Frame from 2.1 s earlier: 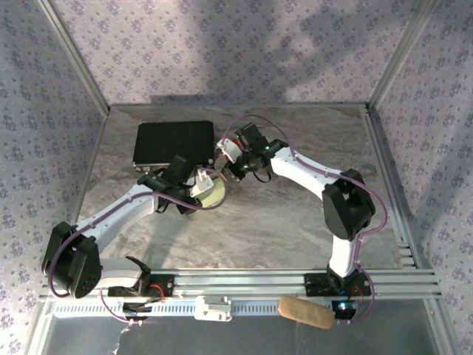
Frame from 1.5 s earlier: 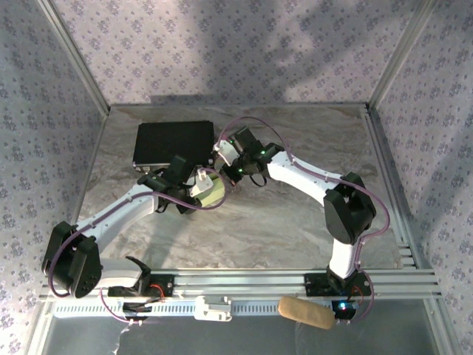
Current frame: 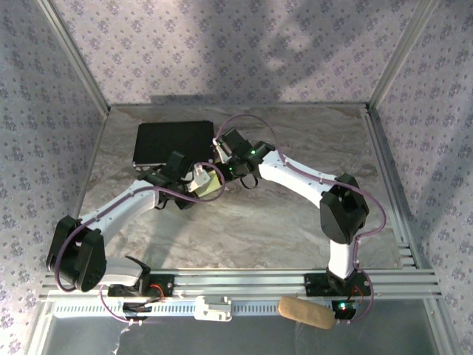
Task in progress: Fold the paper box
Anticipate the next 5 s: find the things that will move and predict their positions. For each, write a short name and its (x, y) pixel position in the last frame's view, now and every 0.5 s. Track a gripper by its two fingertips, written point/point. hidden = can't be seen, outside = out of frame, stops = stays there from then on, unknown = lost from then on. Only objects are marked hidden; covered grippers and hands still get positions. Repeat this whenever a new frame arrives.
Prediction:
robot's left gripper: (186, 189)/(193, 198) (181, 185)/(192, 198) (182, 187)/(191, 197) (181, 186)/(191, 196) (177, 182)/(191, 195) (158, 168)/(176, 173) (154, 183)/(165, 182) (163, 185)/(171, 185) (168, 187)/(170, 187) (171, 184)/(172, 184) (173, 184)/(174, 184)

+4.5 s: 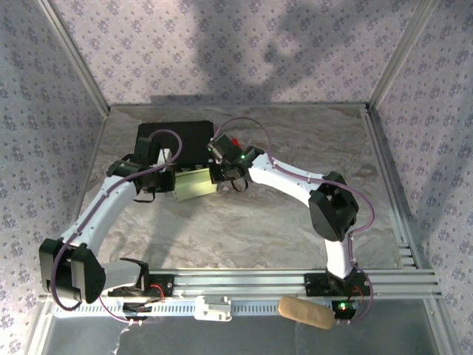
robot's left gripper: (171, 184)/(172, 184) (173, 184)/(174, 184) (175, 184)/(175, 184) (175, 193)/(175, 193) (175, 192)/(175, 192) (175, 193)/(175, 193) (175, 193)/(175, 193) (159, 182)/(170, 177) (164, 182)/(172, 176) (166, 184)/(172, 180) (166, 182)/(170, 180)
robot's right gripper: (217, 173)/(217, 173) (218, 174)/(218, 173) (218, 174)/(218, 174) (213, 178)/(216, 177) (213, 179)/(223, 178) (199, 167)/(214, 185) (200, 170)/(207, 190) (201, 171)/(206, 184) (201, 171)/(205, 184) (200, 170)/(204, 182) (205, 163)/(213, 180)

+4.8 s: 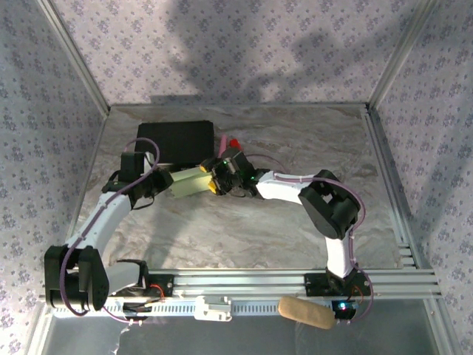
light green paper box: (191, 182) (189, 180) (189, 180) (189, 179) (189, 179) (190, 180) (193, 184) (202, 187) stops
robot's left gripper: (167, 182)/(170, 180) (166, 182)/(169, 180) (166, 183)/(169, 181) (164, 185)/(169, 182) (164, 183)/(167, 181) (167, 181)/(168, 181) (179, 193)/(180, 193) (174, 194)/(179, 190) (151, 192)/(171, 180) (111, 202)/(136, 186) (122, 195)/(148, 188)
robot's right gripper: (203, 168)/(209, 183) (207, 161)/(215, 175) (208, 170)/(213, 178) (209, 172)/(212, 178) (209, 171)/(213, 177) (212, 171)/(218, 180) (195, 167)/(205, 184) (223, 172)/(233, 186) (264, 168)/(288, 178) (335, 175)/(363, 189) (332, 180)/(359, 188)

